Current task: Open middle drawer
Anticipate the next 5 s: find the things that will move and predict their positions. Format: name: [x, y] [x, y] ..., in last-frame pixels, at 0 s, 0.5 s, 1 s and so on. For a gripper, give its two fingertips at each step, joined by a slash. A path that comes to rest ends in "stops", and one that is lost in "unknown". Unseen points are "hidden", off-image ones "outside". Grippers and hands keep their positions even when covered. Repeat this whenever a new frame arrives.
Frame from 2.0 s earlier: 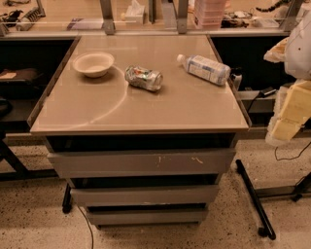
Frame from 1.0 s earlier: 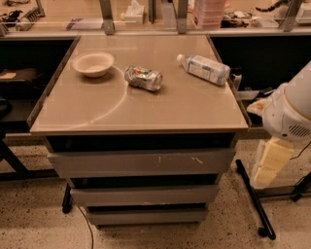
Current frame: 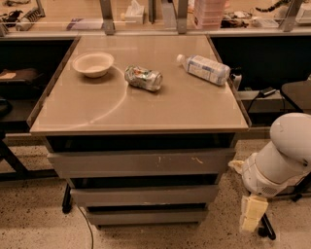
robot gripper: [229, 164]/[245, 231] [226, 166]/[241, 232] [217, 172]/[229, 235] [210, 178]/[221, 238] [207, 181]/[216, 239] [203, 183]/[212, 239] [196, 183]/[204, 236] [191, 178]/[197, 229] [187, 177]/[193, 224] [184, 178]/[189, 220] [182, 180]/[184, 209]

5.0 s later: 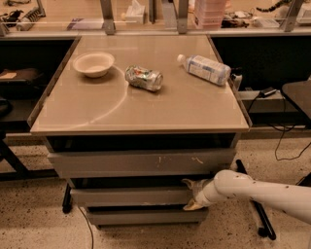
grey wooden drawer: [145, 192] [144, 196] [144, 199] [144, 200] [144, 201] [144, 202] [143, 203] [143, 205] stops
robot gripper: [182, 180]/[184, 209] [184, 188]/[185, 211] [185, 196]/[186, 214] [186, 198]/[186, 216] [186, 199]/[186, 217] [186, 201]/[186, 218] [187, 203]/[187, 222] [188, 207]/[188, 225] [188, 206]/[188, 224] [188, 207]/[188, 226] [189, 208]/[189, 230]

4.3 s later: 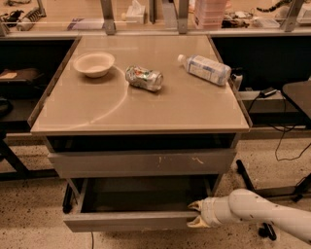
grey wooden drawer: [143, 205] [143, 207] [143, 208] [142, 210] [143, 213] [143, 214] [143, 214] [142, 215] [143, 217] stops
robot gripper: [188, 206]/[188, 224] [189, 208]/[189, 228] [190, 209]/[190, 233] [190, 213]/[191, 237] [192, 220]/[192, 242] [193, 224]/[192, 244] [193, 224]/[192, 244] [193, 224]/[194, 247] [195, 227]/[196, 247] [197, 231]/[197, 247] [197, 233]/[198, 247]

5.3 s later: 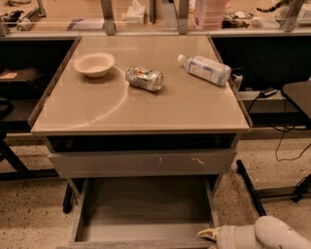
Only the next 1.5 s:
robot gripper: [197, 234]/[198, 247] [198, 228]/[199, 247] [198, 222]/[201, 247] [199, 218]/[202, 247]

